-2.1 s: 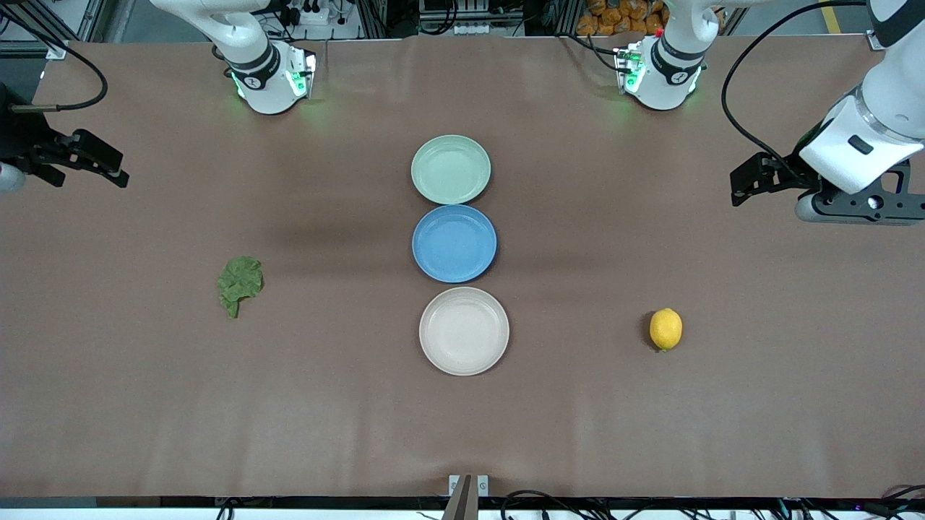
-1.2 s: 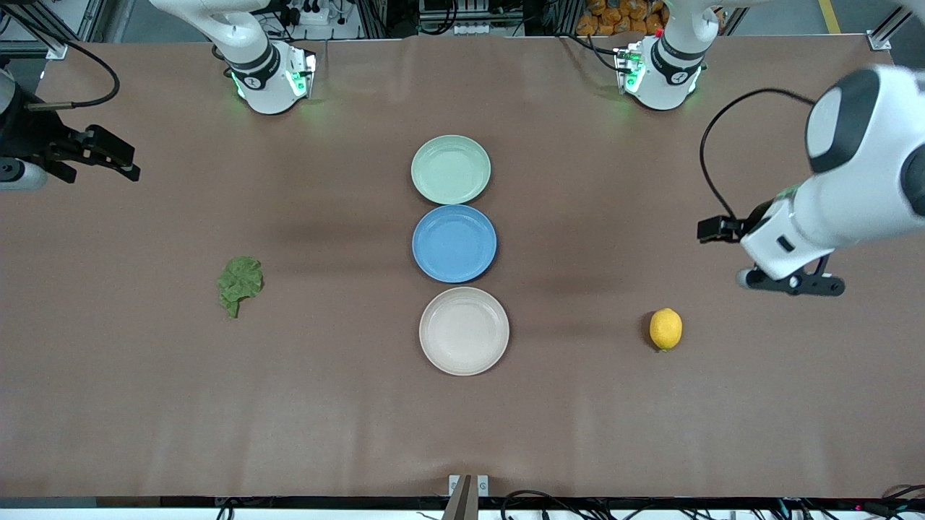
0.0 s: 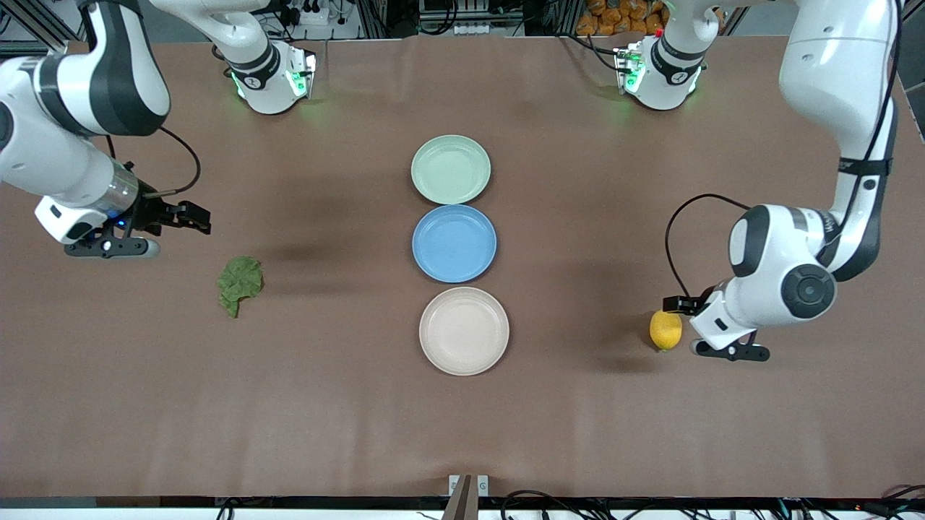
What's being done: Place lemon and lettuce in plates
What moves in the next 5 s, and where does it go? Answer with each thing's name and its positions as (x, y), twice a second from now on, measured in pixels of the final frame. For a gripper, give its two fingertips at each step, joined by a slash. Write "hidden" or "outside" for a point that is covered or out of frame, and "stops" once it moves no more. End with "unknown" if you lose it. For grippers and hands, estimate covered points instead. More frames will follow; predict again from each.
yellow lemon: (665, 329) (665, 330) (665, 332) (668, 337) (642, 339) (588, 333) (546, 327) (517, 323) (488, 319) stops
green lettuce leaf: (240, 285) (240, 285) (240, 285) (240, 285) (240, 285) (240, 285) (234, 281) (220, 274) (206, 267) (223, 243) (286, 216)
robot's left gripper: (670, 309)/(712, 312) (653, 317)/(692, 322) (646, 322)/(683, 326) (652, 328)/(679, 331) (624, 333)/(652, 331) (566, 329)/(593, 320) (515, 335)/(539, 322) (477, 328)/(499, 316) (462, 320)/(495, 305) (491, 341)/(523, 323) (557, 350)/(593, 335)
robot's right gripper: (163, 229)/(208, 228) (195, 253)/(236, 252) (210, 272)/(249, 270) (207, 282)/(244, 281) (214, 286)/(249, 285) (230, 289)/(246, 289) (230, 293)/(231, 293) (204, 284)/(205, 284) (195, 270)/(196, 270) (216, 241)/(217, 241) (289, 212)/(290, 212)

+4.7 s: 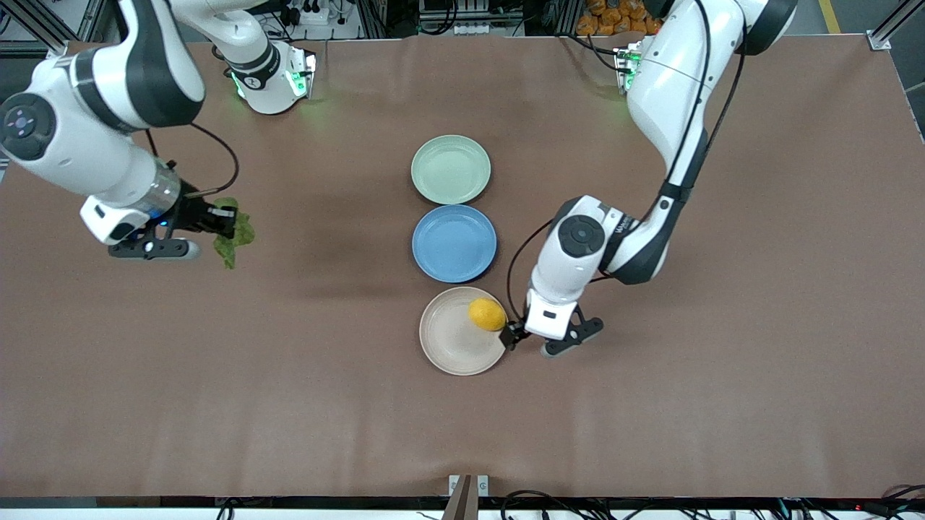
green lettuce leaf: (233, 233) (311, 208) (380, 184) (423, 166) (445, 159) (449, 168) (442, 174) stops
robot's left gripper: (509, 346)/(543, 328) (584, 354)/(621, 339) (643, 347)/(685, 336) (661, 323)/(704, 313) (709, 283)/(755, 270) (757, 245)/(808, 235) (770, 200)/(829, 201) (759, 203)/(817, 206) (759, 203)/(818, 206) (752, 202)/(811, 206) (752, 203)/(811, 208)
robot's right gripper: (230, 232)/(231, 232) (315, 202)/(316, 202) (378, 174)/(379, 174) (428, 155)/(429, 155) (447, 148)/(448, 148) (450, 161)/(451, 161) (434, 165)/(460, 168) (405, 164)/(445, 170) (341, 170)/(387, 173) (242, 196)/(292, 197) (143, 209)/(195, 207)

